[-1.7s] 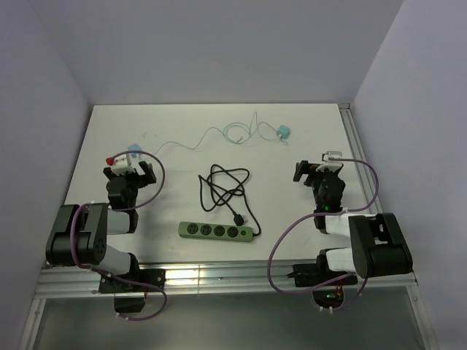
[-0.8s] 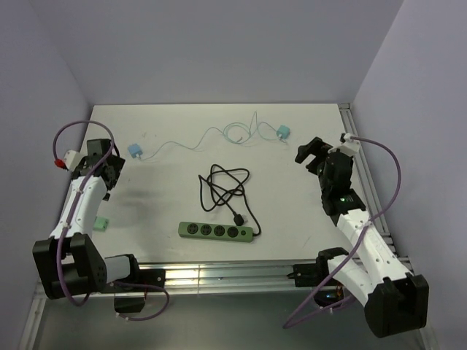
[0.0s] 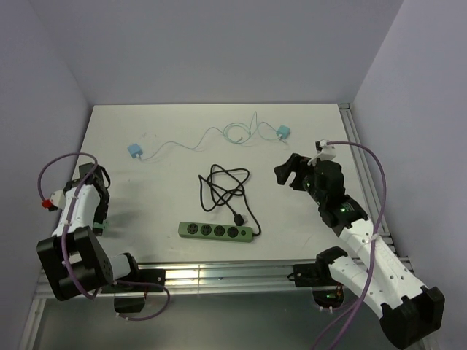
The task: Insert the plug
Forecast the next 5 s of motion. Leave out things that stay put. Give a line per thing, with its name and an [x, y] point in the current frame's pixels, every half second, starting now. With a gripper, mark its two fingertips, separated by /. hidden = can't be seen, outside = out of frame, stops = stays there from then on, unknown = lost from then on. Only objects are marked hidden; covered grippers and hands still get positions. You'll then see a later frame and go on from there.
green plug adapter: [101, 224] [101, 224] hidden hidden [176, 169] [194, 176] [197, 176] [201, 176] [218, 174] hidden hidden
robot's left gripper: [95, 235]/[99, 212] [97, 236]/[102, 215] [98, 229]/[99, 222] [104, 193]/[108, 183] [175, 172]/[180, 165] [193, 179]/[196, 169] [198, 180]/[200, 170] [198, 182]/[201, 171] [172, 176]/[181, 153] [158, 189]/[176, 176] [167, 200]/[185, 188]
robot's right gripper: [276, 168]/[296, 171] [275, 169]/[295, 172] [275, 170]/[294, 172] [247, 184]/[265, 182] [211, 184]/[226, 179] [190, 182]/[206, 177] [192, 180]/[207, 176] [195, 176]/[200, 174] [214, 178]/[221, 177] [231, 193]/[235, 187] [239, 220]/[240, 213]

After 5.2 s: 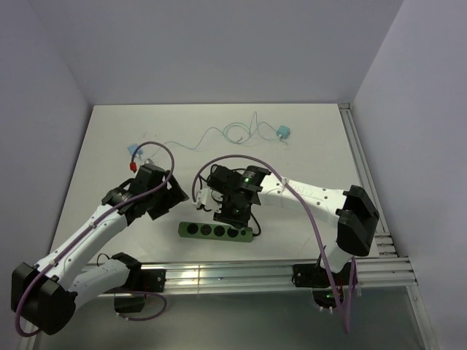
robot's left gripper: [168, 209]/[187, 197] [171, 220]/[178, 214] [177, 230]/[177, 230] [179, 230]/[179, 230] [181, 230]/[181, 230] [182, 229]/[182, 229] [183, 229]/[183, 229] [181, 231]/[181, 231] [179, 230]/[181, 228] [175, 228]/[181, 223] [160, 215]/[173, 201]
robot's right gripper: [238, 227]/[238, 220] [238, 229]/[238, 222] [235, 228]/[235, 221] [234, 229]/[233, 223] [233, 230]/[233, 223] [232, 232]/[232, 225] [231, 234]/[232, 227] [231, 234]/[231, 227] [230, 233]/[231, 226] [224, 242]/[230, 218] [220, 199]/[236, 177]

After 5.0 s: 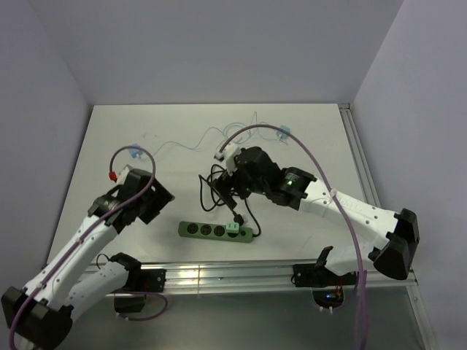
blue charger plug: [135, 150] hidden [135, 150] [135, 150] [134, 152] [135, 153] [151, 156] [183, 157] [192, 166] stops
robot's left gripper: [158, 211]/[172, 197] [136, 173]/[148, 160] [119, 155]/[131, 145] [122, 155]/[137, 146] [125, 155]/[138, 147] [131, 154]/[138, 149] [139, 154]/[147, 146] [179, 164]/[184, 153] [190, 174]/[193, 162] stops
robot's right gripper: [221, 194]/[238, 174] [243, 178]/[265, 170] [246, 178]/[267, 170] [245, 181]/[266, 173] [245, 181]/[266, 173] [248, 177]/[270, 172] [229, 175]/[246, 169] [186, 178]/[204, 168] [189, 168]/[202, 164] [188, 167]/[201, 164] [192, 166]/[198, 165]

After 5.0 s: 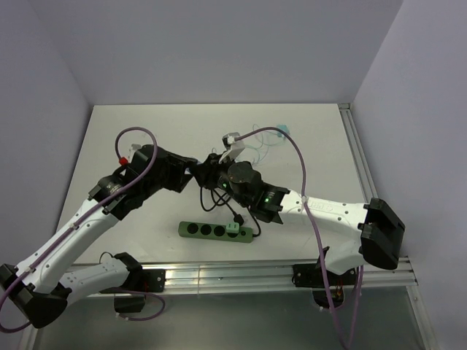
blue charger plug: [193, 166] [212, 166] [210, 212] [211, 225] [219, 225] stops
robot's left gripper: [190, 174]/[194, 159] [145, 181]/[153, 162] [153, 211]/[160, 203] [170, 225]/[175, 219] [174, 234]/[178, 228] stops
robot's right gripper: [192, 166]/[199, 165] [211, 170]/[217, 165] [210, 216]/[213, 209] [212, 227]/[214, 221] [217, 226]/[220, 219] [218, 228]/[221, 221] [219, 227]/[221, 220] [218, 229]/[220, 222] stops

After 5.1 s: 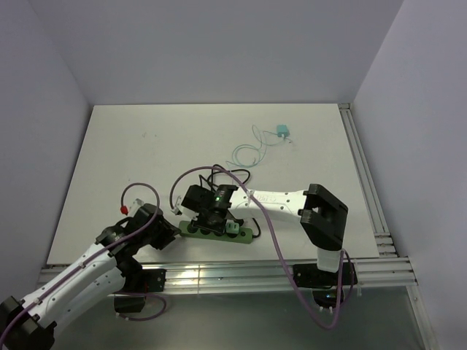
robot's left gripper: [174, 237]/[179, 230] [170, 234]/[176, 226] [170, 233]/[176, 225] [171, 233]/[177, 226] [176, 230]/[181, 224] [175, 228]/[180, 222] [174, 230]/[179, 224] [174, 232]/[178, 226] [173, 233]/[178, 227] [172, 232]/[177, 226] [167, 220]/[173, 213]
robot's right gripper: [216, 230]/[218, 222] [207, 229]/[213, 215] [210, 228]/[216, 214] [217, 226]/[218, 222] [216, 229]/[219, 223] [215, 232]/[219, 225] [202, 225]/[208, 219] [200, 225]/[205, 220] [200, 242]/[218, 224] [205, 218]/[226, 202] [258, 135]/[281, 140]

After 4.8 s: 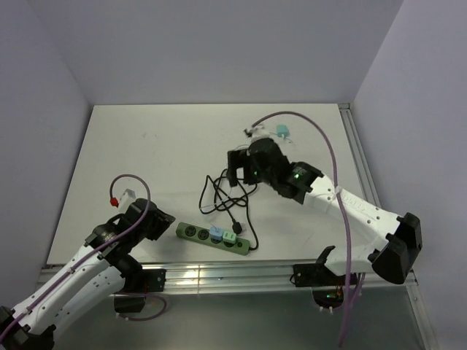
teal charger plug: [282, 131] [282, 131] [282, 131] [282, 131] [282, 131] [284, 132] hidden [248, 125] [232, 172] [222, 193] [218, 193]
robot's left gripper: [168, 224]/[173, 218] [169, 209]/[176, 203] [172, 207]/[180, 202] [173, 206]/[180, 201] [172, 206]/[179, 202] [172, 207]/[179, 202] [172, 207]/[179, 203] [197, 196]/[204, 194] [209, 189]/[216, 187] [214, 195]/[220, 192] [215, 195]/[219, 193]
robot's right gripper: [228, 174]/[252, 168] [270, 127]/[288, 131] [276, 117]/[293, 119] [275, 132]/[290, 133] [275, 129]/[289, 129] [279, 133]/[289, 133] [276, 134]/[286, 133] [263, 111]/[275, 106] [228, 188]/[233, 176] [222, 203]/[225, 190] [220, 201]/[224, 188]

